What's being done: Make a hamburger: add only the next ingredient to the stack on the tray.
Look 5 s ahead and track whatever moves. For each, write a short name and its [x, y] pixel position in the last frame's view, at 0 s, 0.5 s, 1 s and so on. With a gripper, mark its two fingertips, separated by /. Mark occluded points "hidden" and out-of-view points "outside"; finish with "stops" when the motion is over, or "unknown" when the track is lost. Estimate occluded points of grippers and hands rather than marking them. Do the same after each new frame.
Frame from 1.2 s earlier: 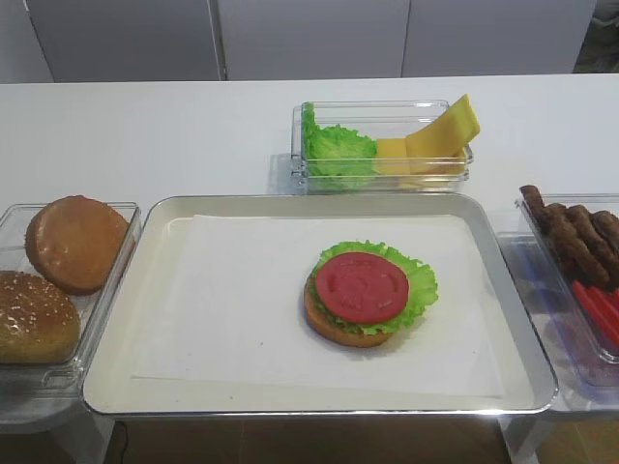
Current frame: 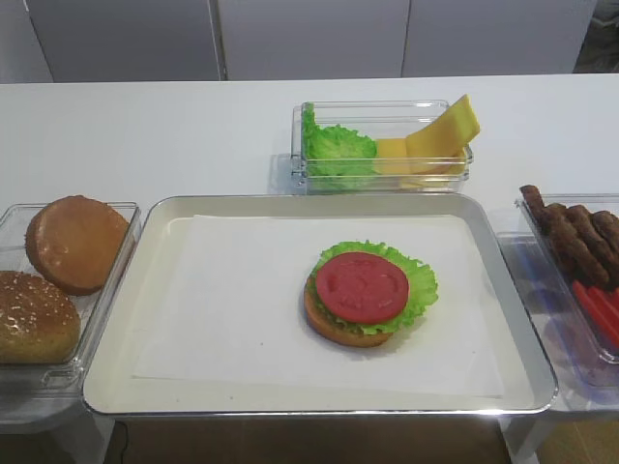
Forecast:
brown meat patty: [549, 228] [549, 228] [549, 228] [549, 228] [549, 228] [550, 227] [554, 220] [557, 213] [566, 196] [534, 171] [435, 196]
robot's right gripper: outside outside outside [617, 181]/outside [517, 178]/[566, 170] [512, 208]/[552, 198] [521, 218]/[540, 213] [528, 212]/[541, 209] [557, 172]/[572, 169] [539, 145]/[555, 139] [404, 180]/[417, 173]

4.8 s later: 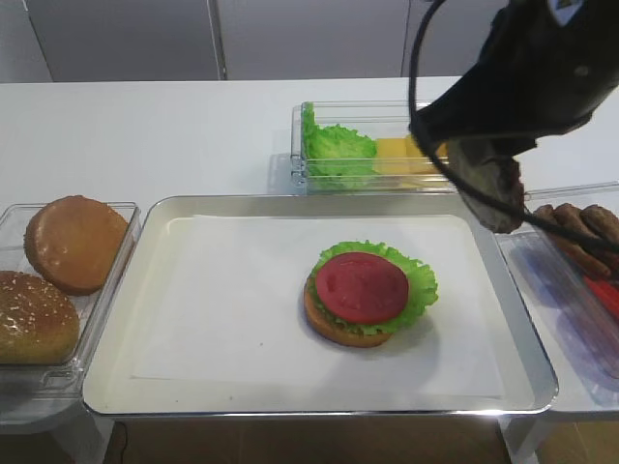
brown meat patty: [486, 181] [384, 212] [396, 235] [395, 243] [391, 256] [385, 269] stops
robot's right gripper: [468, 161]/[482, 155] [357, 193]/[369, 185] [368, 222]/[379, 212] [365, 231]/[376, 222] [362, 237]/[376, 225] [343, 253]/[381, 225] [339, 252]/[382, 220] [444, 171]/[491, 163] outside outside outside

